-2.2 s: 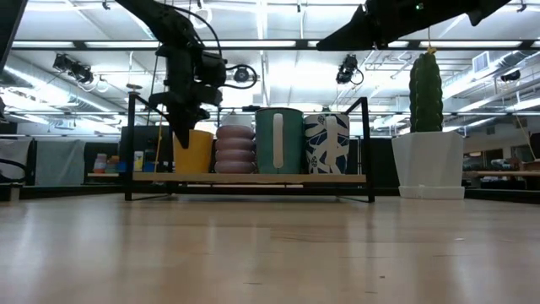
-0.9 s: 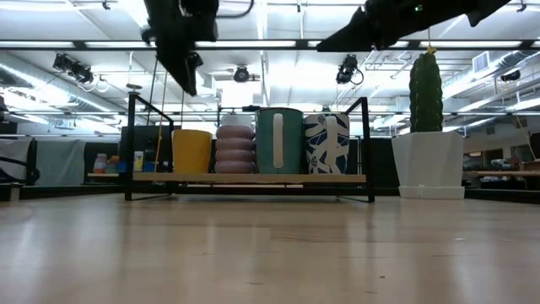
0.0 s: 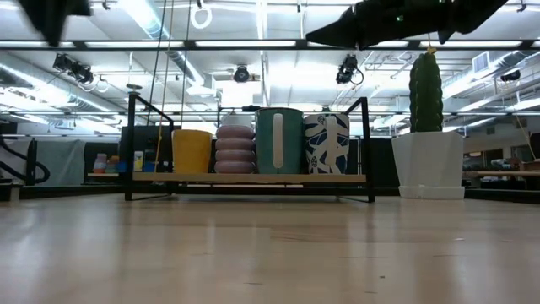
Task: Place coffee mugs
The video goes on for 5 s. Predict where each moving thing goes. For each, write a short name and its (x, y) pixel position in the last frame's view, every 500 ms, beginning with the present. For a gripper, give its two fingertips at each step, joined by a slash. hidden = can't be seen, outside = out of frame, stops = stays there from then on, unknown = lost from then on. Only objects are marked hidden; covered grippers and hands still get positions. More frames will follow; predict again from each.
green and white mug: hidden hidden hidden hidden hidden (33, 126) (127, 110) (198, 109) (215, 130) (221, 138) (227, 135)
robot's left gripper: (49, 45)/(36, 30) outside outside outside outside (22, 122)/(21, 121) (145, 96)/(145, 96) (210, 101)/(210, 101) (219, 122)/(219, 122) (224, 122)/(224, 122) (226, 129)/(226, 129)
robot's right gripper: (306, 38)/(306, 38) (306, 32)/(305, 33) (306, 32)/(305, 33) (306, 31)/(305, 32) (306, 31)/(305, 32) (308, 26)/(306, 29) (313, 30)/(311, 34) (318, 32)/(317, 36) stops

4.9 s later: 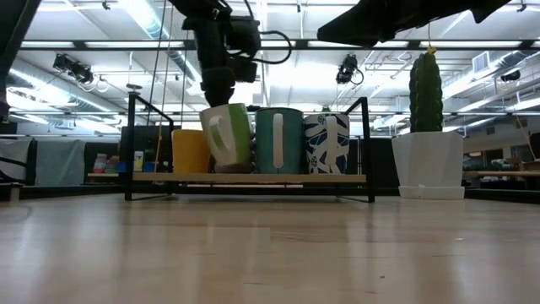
green and white mug: (227, 134) (228, 140) (231, 144) stops
robot's left gripper: (227, 127)/(227, 127) (228, 133)/(228, 132) (230, 132)/(230, 132) (237, 113)/(237, 113) (192, 65)/(187, 53) (59, 34)/(34, 10) outside outside outside outside outside
robot's right gripper: (318, 34)/(317, 38) (319, 37)/(318, 40) (319, 37)/(318, 40) (319, 37)/(318, 40) (317, 32)/(316, 34) (311, 31)/(311, 31) (307, 26)/(305, 28) (317, 22)/(313, 27) (311, 18)/(307, 25) (309, 24)/(305, 31) (309, 24)/(305, 31)

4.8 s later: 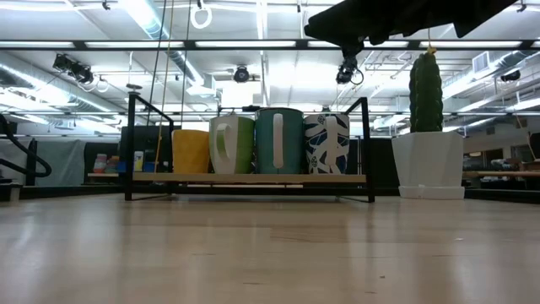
purple and white mug: hidden hidden hidden (83, 99) (152, 99) (170, 111) (178, 123) (175, 140) (180, 143) (184, 145) (186, 145)
robot's left gripper: outside outside outside (93, 91)/(93, 91) (153, 105)/(153, 104) (168, 105)/(168, 105) (177, 115)/(177, 115) (174, 130)/(174, 130) (179, 130)/(179, 130) stops
robot's right gripper: (309, 24)/(305, 31) (309, 24)/(305, 31) (309, 24)/(305, 30) (311, 21)/(307, 28) (313, 23)/(308, 28) (303, 41)/(301, 43) stops

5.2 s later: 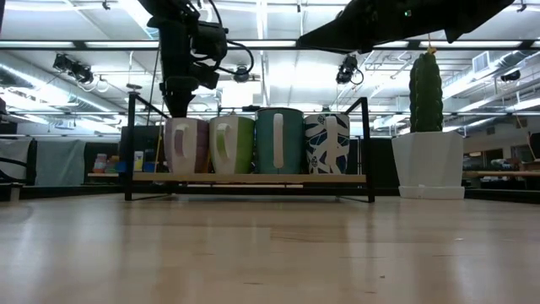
robot's left gripper: (182, 130)/(183, 130) (188, 115)/(189, 115) (211, 63)/(211, 63) (197, 33)/(196, 31) (168, 41)/(167, 39) (151, 52)/(149, 50) (138, 54)/(137, 53) (138, 65)/(138, 65) stops
robot's right gripper: (300, 41)/(299, 42) (300, 42)/(299, 43) (311, 50)/(311, 52) (324, 71)/(324, 72) (338, 54)/(338, 54) (368, 66)/(368, 66) (394, 76)/(394, 76) (398, 75)/(398, 75) stops

